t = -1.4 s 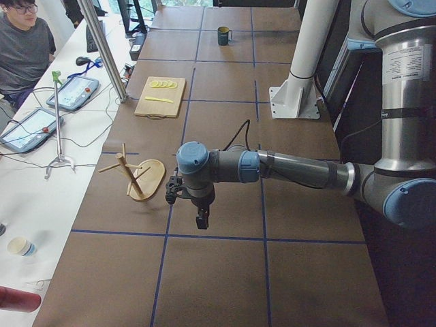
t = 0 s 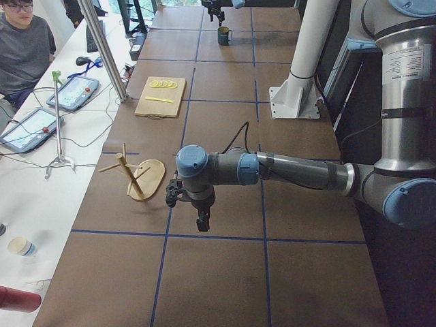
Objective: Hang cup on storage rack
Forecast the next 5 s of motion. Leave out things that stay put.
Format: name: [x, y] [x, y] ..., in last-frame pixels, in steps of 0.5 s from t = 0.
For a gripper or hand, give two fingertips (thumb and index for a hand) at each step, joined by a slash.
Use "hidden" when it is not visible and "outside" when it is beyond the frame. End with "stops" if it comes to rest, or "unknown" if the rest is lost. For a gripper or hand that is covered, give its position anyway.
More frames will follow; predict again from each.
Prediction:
dark teal mug: [223, 36] [223, 36] [223, 36] [223, 38] [218, 45] [214, 53] [212, 66] [215, 87] [219, 92] stops
robot's right gripper: [220, 24]/[212, 19] [224, 29]/[216, 25] [224, 32]/[217, 29] [219, 32]/[219, 32] [216, 31]/[215, 31] [214, 41]/[214, 41] [216, 61]/[216, 61] [218, 82]/[219, 81] [222, 87]/[222, 86] [220, 88]/[223, 83] [211, 71]/[216, 63]

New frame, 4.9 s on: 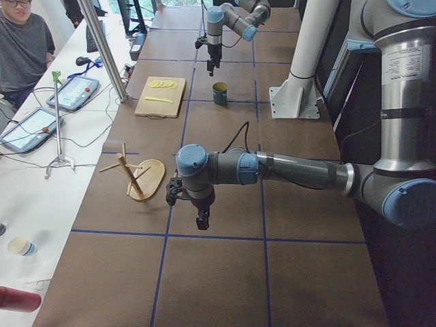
robot's left gripper: [206, 226]/[210, 203] [206, 225]/[210, 202] [203, 219]/[208, 197] [190, 204]/[197, 183] [173, 185]/[184, 166] [178, 154]/[195, 142] [192, 126]/[209, 118] [205, 108]/[220, 102] [217, 101]/[231, 96] stops
robot's right gripper: [212, 75]/[218, 67] [202, 51]/[205, 43] [202, 26]/[201, 18] [214, 7]/[211, 1] [225, 0]/outside stops

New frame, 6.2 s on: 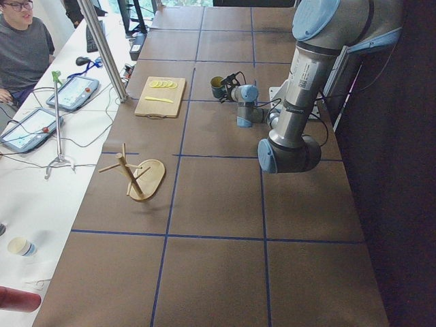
dark teal mug: [219, 87] [201, 81] [184, 74] [163, 74] [145, 85] [138, 101] [131, 117] [125, 132] [126, 139] [127, 143] [128, 147]
robot's left gripper: [222, 96]/[225, 94] [218, 87]/[219, 84] [198, 74]/[197, 70] [173, 66]/[171, 63] [152, 81]/[149, 80] [138, 103]/[135, 102] [134, 116]/[131, 115] [134, 123]/[131, 123] [134, 132]/[131, 132] [137, 138]/[134, 138] [137, 141]/[134, 141]

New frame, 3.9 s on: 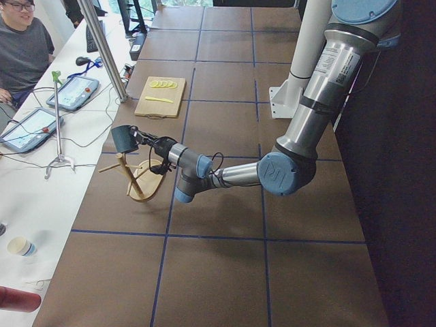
dark teal mug: [125, 139] [127, 143] [128, 147] [127, 150] stops
hand on the left: [12, 96]/[11, 102] [12, 96]/[11, 102] [12, 96]/[11, 102] [11, 96]/[11, 102] [11, 96]/[10, 102] [11, 96]/[10, 102] [11, 96]/[10, 102] [11, 96]/[10, 102] [12, 97]/[11, 102] [13, 97]/[11, 103] [29, 89]/[30, 92]
robot's left gripper: [134, 131]/[131, 131] [136, 138]/[134, 138] [137, 141]/[134, 141] [140, 140]/[133, 139] [147, 140]/[134, 139] [162, 140]/[151, 139] [186, 132]/[179, 123] [190, 141]/[191, 121] [178, 155]/[188, 135] [155, 181]/[170, 166] [129, 208]/[149, 200]

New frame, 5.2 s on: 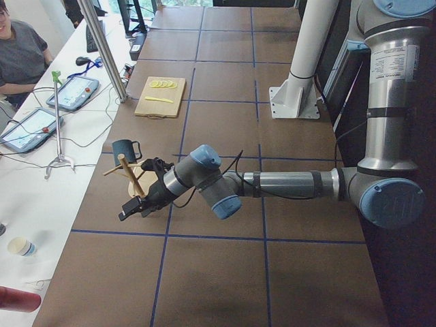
hand on the right: outside outside [48, 65]/[52, 65] outside outside outside outside outside outside outside [25, 52]/[27, 57]
robot's left gripper: [121, 220]/[141, 217] [143, 266]/[163, 257] [187, 265]/[193, 243] [198, 246]/[199, 222] [200, 241]/[203, 217] [199, 239]/[203, 215] [199, 238]/[203, 215] [202, 240]/[206, 216] stops

